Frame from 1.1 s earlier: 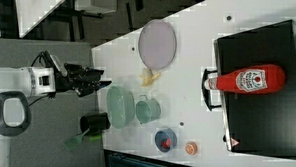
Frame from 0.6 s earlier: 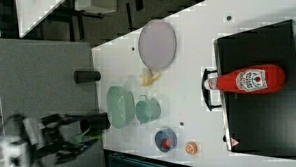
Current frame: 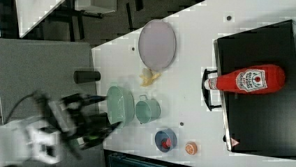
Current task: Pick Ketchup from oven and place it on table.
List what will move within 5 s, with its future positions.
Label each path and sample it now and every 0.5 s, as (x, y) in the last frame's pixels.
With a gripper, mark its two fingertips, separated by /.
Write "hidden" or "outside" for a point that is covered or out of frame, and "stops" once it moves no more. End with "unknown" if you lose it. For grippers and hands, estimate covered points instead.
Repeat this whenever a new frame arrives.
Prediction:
red plush ketchup bottle: (250, 80) (250, 80) (250, 80) (251, 80) (254, 80) (257, 81) (236, 79) (178, 74) (121, 68) (133, 81) (150, 90)
black robot gripper: (108, 97)/(122, 122) (169, 89)/(179, 119) (222, 81)/(228, 115) (243, 72)/(247, 106) (247, 71)/(250, 101) (251, 71)/(253, 96) (230, 69)/(235, 91) (172, 64)/(183, 85) (114, 60)/(131, 78) (128, 74)/(142, 90) (146, 84)/(157, 98)

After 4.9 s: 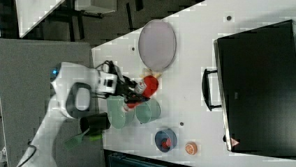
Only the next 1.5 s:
red plush ketchup bottle: (143, 91) (168, 90) (173, 94) (179, 98)
black robot gripper: (139, 84)/(150, 99) (160, 81)/(170, 96) (141, 75)/(151, 91) (121, 69)/(132, 87)

